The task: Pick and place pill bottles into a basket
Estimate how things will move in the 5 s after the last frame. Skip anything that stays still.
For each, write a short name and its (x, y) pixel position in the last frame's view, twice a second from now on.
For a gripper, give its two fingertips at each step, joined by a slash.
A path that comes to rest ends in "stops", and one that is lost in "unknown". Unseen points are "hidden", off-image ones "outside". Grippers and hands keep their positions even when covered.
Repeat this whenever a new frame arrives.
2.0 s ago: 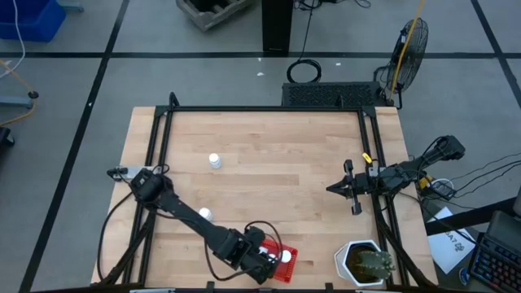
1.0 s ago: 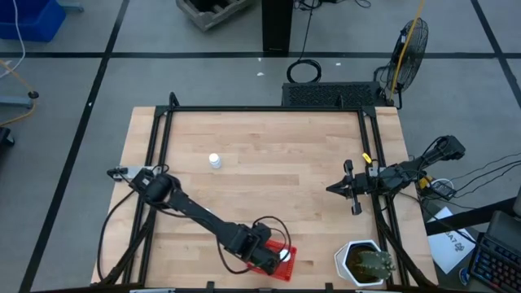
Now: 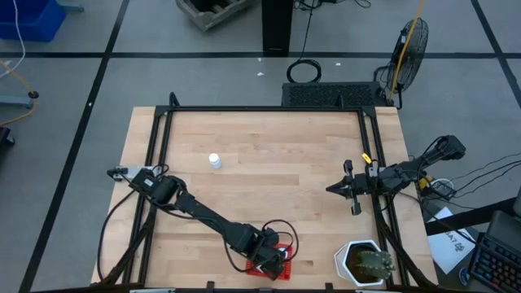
red plastic basket: (269, 260) (271, 261) (272, 262) (263, 257) (263, 257) (261, 257) stops
white pill bottle: (282, 253) (284, 254) (286, 256) hidden hidden hidden (267, 251) stops
white pill bottle: hidden hidden (286, 273) hidden hidden hidden (268, 265) stops
white pill bottle: hidden hidden hidden (255, 262) (255, 262) hidden hidden (267, 196) (293, 200) (316, 187) (331, 168)
robot's left gripper: (261, 257)/(268, 265) (266, 258)/(269, 261) (266, 259)/(272, 266) (256, 255)/(264, 268) (258, 256)/(263, 265) (254, 255)/(259, 263) (242, 233)/(248, 241) (265, 192)/(272, 200) (293, 194)/(300, 205) (325, 183)/(330, 196) (336, 163)/(339, 175)
robot's right gripper: (326, 190)/(326, 190) (326, 190)/(326, 190) (326, 190)/(326, 190) (326, 190)/(326, 190) (326, 190)/(326, 190) (326, 190)/(326, 190) (326, 190)/(326, 190) (326, 190)/(326, 190) (328, 187)/(328, 186) (349, 188)/(348, 185) (343, 194)/(335, 177)

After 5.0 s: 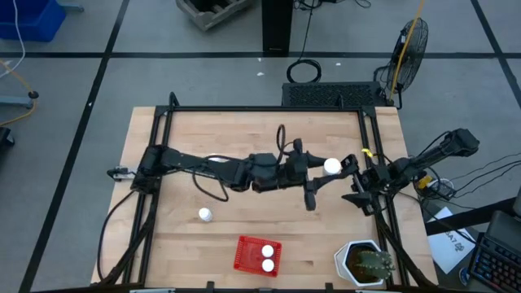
white pill bottle: (331, 168) (335, 180) (337, 179) (336, 182) (322, 193) (317, 197) (315, 199) (313, 201) (312, 202) (312, 198) (315, 194)
robot's left gripper: (336, 163)/(339, 175) (340, 173)/(343, 185) (341, 171)/(344, 183) (341, 176)/(344, 190) (329, 180)/(332, 198) (298, 192)/(306, 205) (305, 189)/(313, 201) (305, 193)/(312, 204) (310, 200)/(315, 208) (312, 199)/(316, 208) (306, 192)/(312, 203)
robot's right gripper: (343, 194)/(335, 177) (341, 196)/(332, 179) (336, 196)/(329, 180) (334, 194)/(329, 184) (323, 202)/(319, 193) (315, 207)/(312, 199) (315, 208)/(312, 201) (315, 208)/(312, 201) (314, 210)/(311, 203) (316, 214)/(310, 198) (321, 210)/(312, 193)

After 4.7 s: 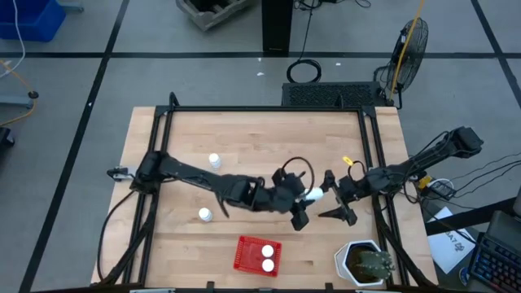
white pill bottle: (313, 195) (317, 194) (321, 194) (323, 193) (320, 199) (310, 208) (297, 217) (280, 230) (259, 245) (255, 251) hidden
robot's left gripper: (309, 191)/(314, 201) (306, 194)/(312, 205) (318, 183)/(323, 195) (322, 187)/(327, 198) (320, 188)/(327, 205) (314, 191)/(321, 215) (301, 199)/(307, 225) (261, 203)/(269, 231) (246, 190)/(256, 217) (243, 184)/(254, 209) (241, 180)/(253, 204)
robot's right gripper: (318, 214)/(310, 195) (329, 207)/(318, 190) (331, 203)/(319, 188) (332, 200)/(321, 187) (326, 201)/(320, 192) (318, 210)/(312, 201) (306, 216)/(302, 207) (287, 236)/(282, 227) (264, 248)/(259, 240) (263, 253)/(258, 246) (269, 260)/(263, 253)

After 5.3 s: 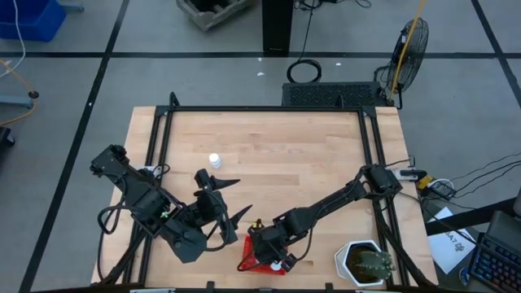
robot's left gripper: (242, 180)/(253, 205) (242, 181)/(253, 205) (244, 184)/(254, 208) (260, 200)/(267, 223) (252, 188)/(259, 207) (214, 175)/(223, 185) (207, 180)/(216, 187) (206, 197)/(214, 203) (202, 204)/(213, 212) (200, 211)/(210, 219) (205, 212)/(211, 217)
robot's right gripper: (266, 259)/(261, 252) (268, 262)/(259, 251) (278, 263)/(269, 251) (307, 221)/(307, 220) (329, 196)/(329, 196) (330, 201)/(330, 200) stops

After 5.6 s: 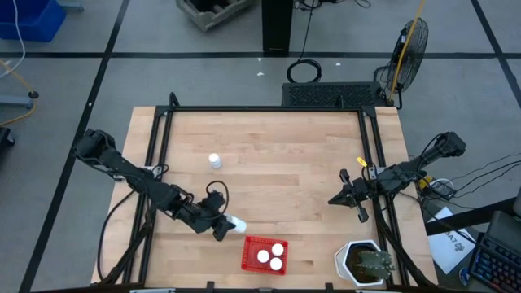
white pill bottle: (235, 225) (245, 230) (246, 252) (247, 255) (249, 258) (251, 259) hidden hidden (249, 260) stops
robot's left gripper: (231, 221)/(235, 226) (240, 226)/(244, 233) (242, 248)/(247, 256) (243, 250)/(247, 258) (244, 253)/(248, 262) (245, 255)/(248, 264) (249, 255)/(254, 268) (245, 255)/(250, 268) (242, 249)/(247, 262) (223, 173)/(231, 184) (209, 139)/(219, 145)

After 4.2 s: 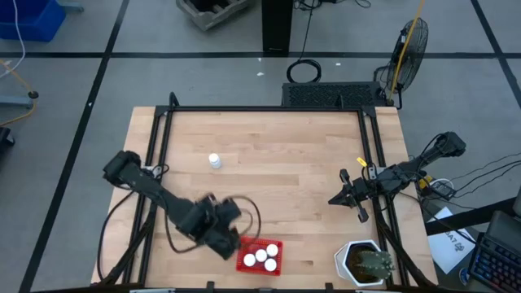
white pill bottle: (215, 161) hidden hidden hidden (215, 161) (215, 161) (215, 161) (215, 161) hidden hidden (235, 199)
robot's left gripper: (230, 217)/(237, 230) (219, 150)/(229, 160) (196, 142)/(207, 146) (210, 144)/(220, 148) (211, 150)/(221, 153) (211, 154)/(221, 158) (208, 156)/(218, 160) (211, 157)/(221, 162) (213, 159)/(220, 162) (218, 167)/(224, 171) (225, 185)/(231, 189)

